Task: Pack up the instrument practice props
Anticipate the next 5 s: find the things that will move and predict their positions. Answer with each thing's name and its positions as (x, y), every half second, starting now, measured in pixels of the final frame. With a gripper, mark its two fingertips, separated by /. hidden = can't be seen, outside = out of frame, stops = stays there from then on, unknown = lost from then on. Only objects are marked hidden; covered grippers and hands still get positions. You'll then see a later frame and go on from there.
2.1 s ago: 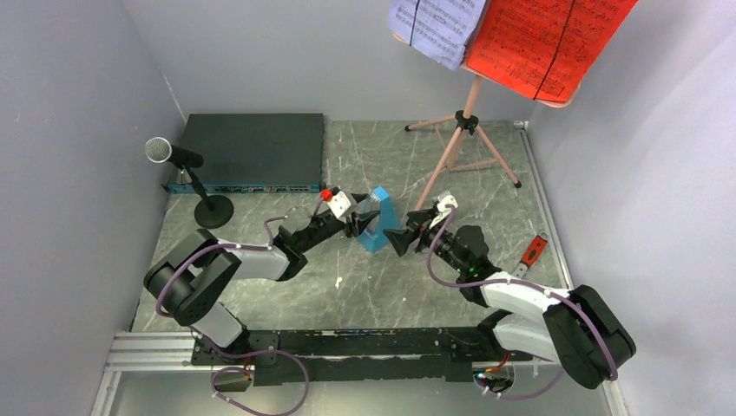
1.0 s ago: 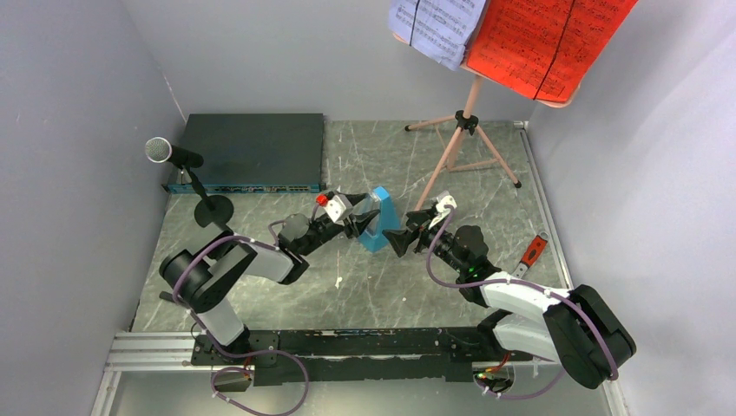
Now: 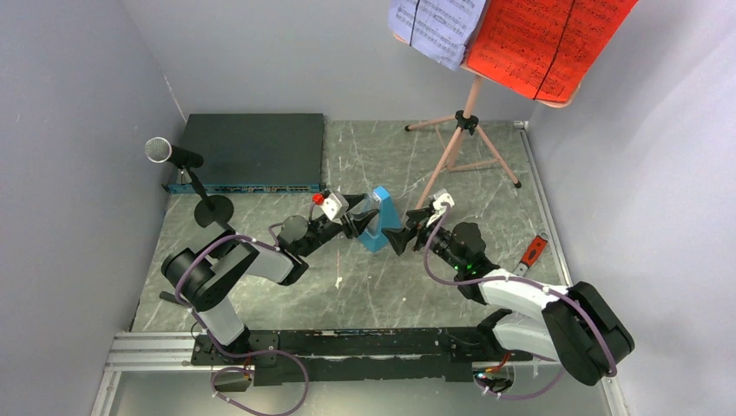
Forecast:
robot's left gripper: (369, 198)/(378, 210) (370, 198)/(379, 210) (370, 198)/(380, 210) (371, 199)/(382, 213) (371, 206)/(384, 222) (370, 207)/(384, 225) (369, 208)/(383, 227) (366, 212)/(384, 233) stops
robot's right gripper: (383, 228)/(406, 211) (384, 225)/(409, 210) (384, 214)/(411, 199) (381, 195)/(408, 182) (365, 202)/(393, 191) (369, 205)/(393, 196) (364, 207)/(392, 196) (364, 199)/(392, 187) (371, 202)/(399, 191) stops

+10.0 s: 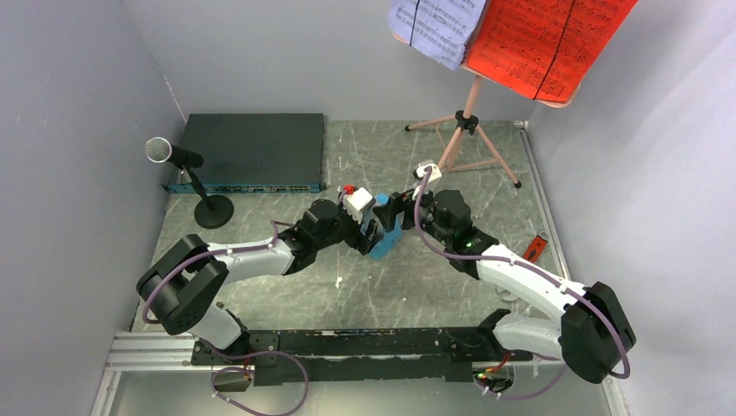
robot's left gripper: (365, 217)/(383, 236) (364, 212)/(383, 232) (371, 203)/(387, 220) (373, 205)/(385, 219) (374, 206)/(385, 220) (375, 206)/(386, 219) (375, 206)/(387, 219) (374, 207)/(385, 220) stops
robot's right gripper: (375, 207)/(399, 196) (379, 205)/(394, 198) (380, 208)/(394, 200) (381, 205)/(401, 195) (390, 196)/(411, 190) (398, 193)/(419, 189) (393, 201)/(413, 196) (392, 202)/(412, 196) (391, 206)/(411, 201) stops

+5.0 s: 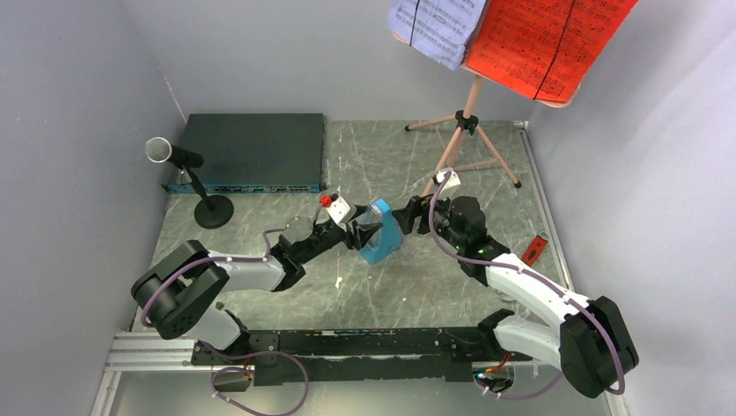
robot's left gripper: (370, 209)/(381, 223) (369, 210)/(380, 224) (367, 213)/(378, 228) (367, 213)/(377, 228) (368, 213)/(377, 228) (371, 210)/(380, 224) (374, 207)/(384, 221) (375, 206)/(385, 221) (375, 206)/(385, 221) (362, 218)/(378, 236) (324, 216)/(349, 228)
robot's right gripper: (393, 212)/(415, 204) (399, 219)/(423, 209) (403, 224)/(430, 211) (402, 223)/(429, 210) (402, 223)/(429, 210) (401, 224)/(428, 211) (395, 222)/(420, 206) (372, 205)/(398, 191) (374, 206)/(391, 199) (374, 206)/(390, 199) (362, 214)/(384, 204)

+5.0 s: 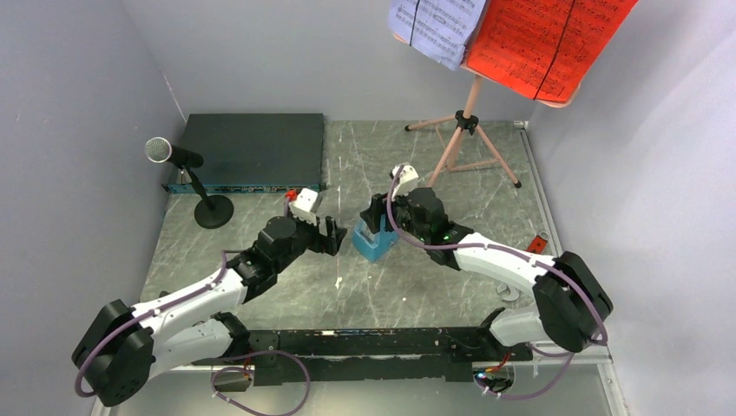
blue metronome: (375, 231) (356, 198) (346, 157) stops
black microphone on round stand: (193, 182) (193, 182) (193, 182) (193, 182) (193, 182) (193, 182) (193, 182) (193, 181) (196, 181) (214, 181) (276, 181)
robot's left gripper: (320, 219)/(345, 229) (302, 221)/(332, 229) (297, 220)/(327, 226) (293, 219)/(323, 224) (271, 224)/(301, 218) (232, 222)/(260, 206) (198, 189)/(231, 176) (167, 166)/(202, 154) (174, 156)/(188, 152) (195, 152)/(210, 151) (262, 152)/(272, 157)
robot's right gripper: (362, 213)/(381, 204) (342, 179)/(361, 171) (332, 138)/(351, 131) (336, 133)/(365, 120) (387, 192)/(417, 176) (392, 207)/(422, 192) (393, 204)/(422, 188) (392, 205)/(421, 188) (386, 212)/(413, 193) (384, 214)/(411, 194) (380, 218)/(404, 195)

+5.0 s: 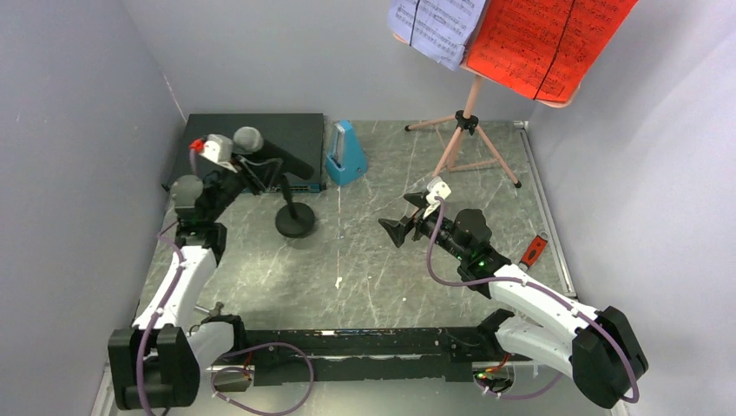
black microphone on round stand: (282, 180) (340, 200) (337, 206) (321, 210) (310, 218) (303, 224) (299, 222) (302, 223) (309, 225) (326, 228) (335, 228)
robot's left gripper: (271, 154)/(281, 159) (337, 176)/(343, 184) (345, 184)/(355, 193) (320, 176)/(334, 177) (297, 184)/(316, 183) (292, 196)/(323, 197) (288, 182)/(325, 191) (284, 174)/(321, 190) (280, 163)/(319, 181) (284, 164)/(320, 193) (312, 186)/(333, 223)
robot's right gripper: (379, 219)/(403, 196) (374, 225)/(395, 200) (370, 228)/(391, 203) (361, 231)/(382, 206) (355, 234)/(375, 208) (345, 237)/(365, 210) (311, 240)/(333, 210) (282, 234)/(308, 207) (296, 223)/(307, 213) (324, 221)/(332, 208) (326, 227)/(332, 214)

